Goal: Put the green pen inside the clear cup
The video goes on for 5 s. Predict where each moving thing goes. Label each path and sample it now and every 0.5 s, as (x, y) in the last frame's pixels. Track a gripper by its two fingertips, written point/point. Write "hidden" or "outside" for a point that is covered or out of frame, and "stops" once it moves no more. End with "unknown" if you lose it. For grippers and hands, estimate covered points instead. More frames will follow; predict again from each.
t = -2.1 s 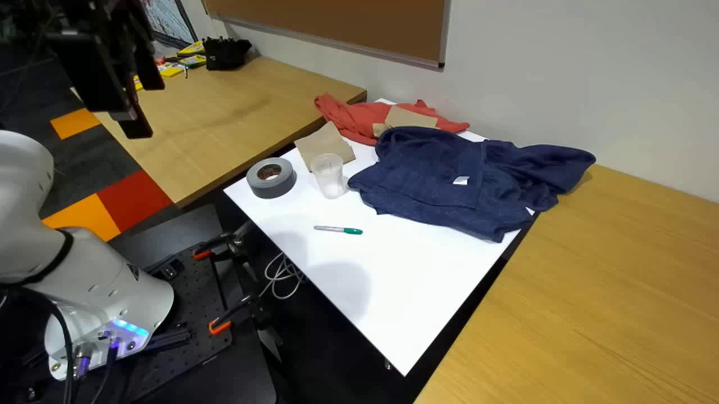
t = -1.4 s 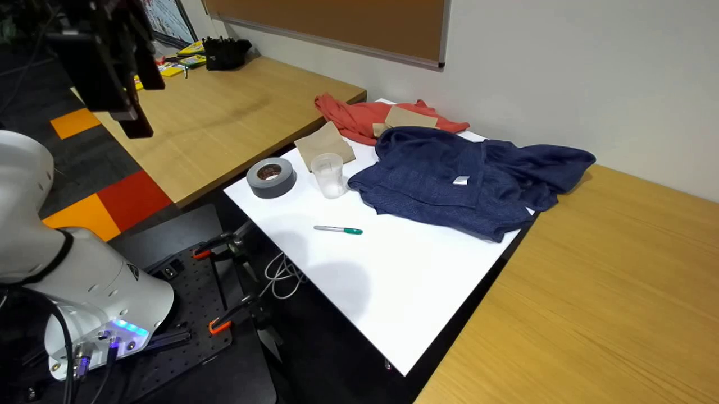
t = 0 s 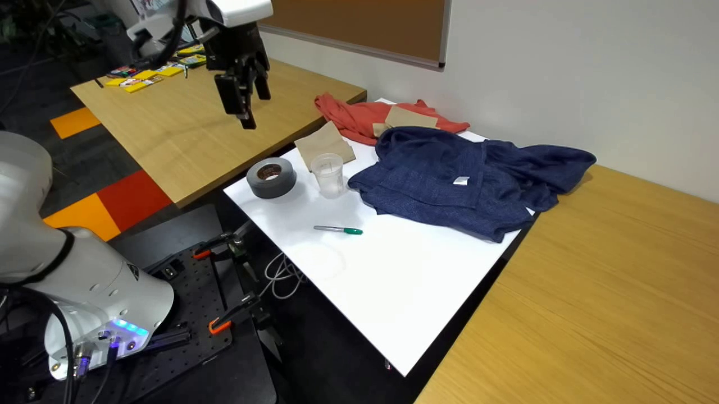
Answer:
gripper: (253, 127)/(265, 100) (253, 127)/(266, 100) (260, 131)/(272, 104) (294, 161)/(304, 134) (316, 194)/(328, 168) (326, 221)/(336, 196) (335, 221)/(342, 196) (344, 229)/(350, 203) (344, 237)/(351, 213) (344, 243)/(350, 219) (345, 243)/(349, 227)

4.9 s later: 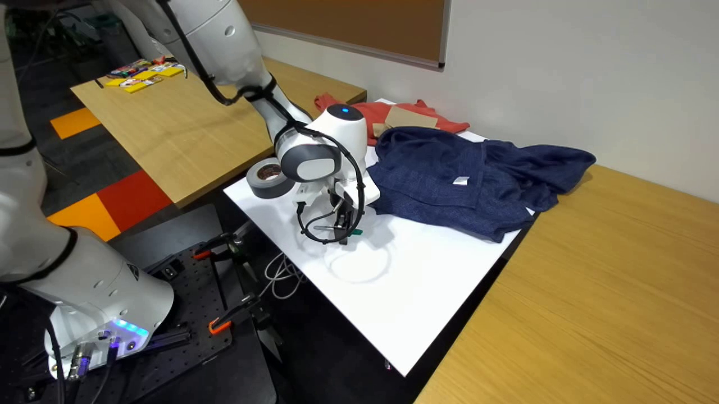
green-capped pen: (338, 230) (338, 228) (336, 217) (315, 177) (299, 137) (294, 135) (307, 117) (325, 112) (339, 119) (344, 126) (351, 125)
gripper: (345, 244)/(349, 226) (349, 234)/(349, 231) (348, 222)/(349, 218) (327, 180)/(328, 176) (312, 137)/(312, 133) (307, 136)/(306, 131) (326, 116)/(324, 112) (334, 100)/(330, 96) (348, 117)/(344, 114) (352, 122)/(348, 119) (359, 117)/(354, 115)

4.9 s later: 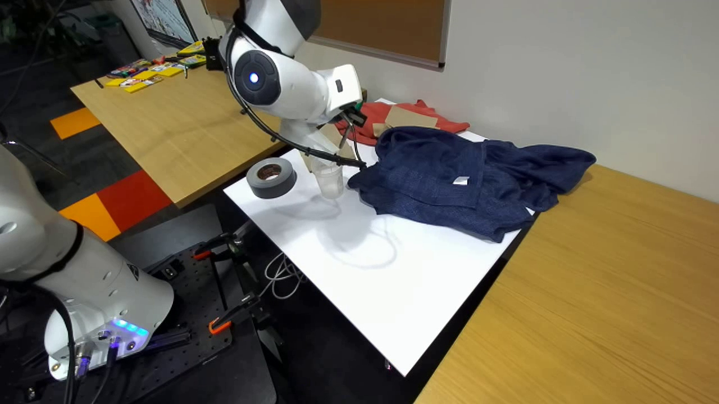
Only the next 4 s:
green-capped pen: (351, 125) (355, 127) (343, 134) (332, 141) (328, 146) (331, 155) (332, 165) (332, 171) (331, 175)
gripper: (358, 118)/(353, 116) (360, 120)/(356, 118) (349, 128)/(345, 126) (338, 133)/(334, 131) (334, 137)/(330, 136) (335, 150)/(331, 149) (338, 160)/(331, 157) (344, 154)/(321, 146) (346, 136)/(318, 128)

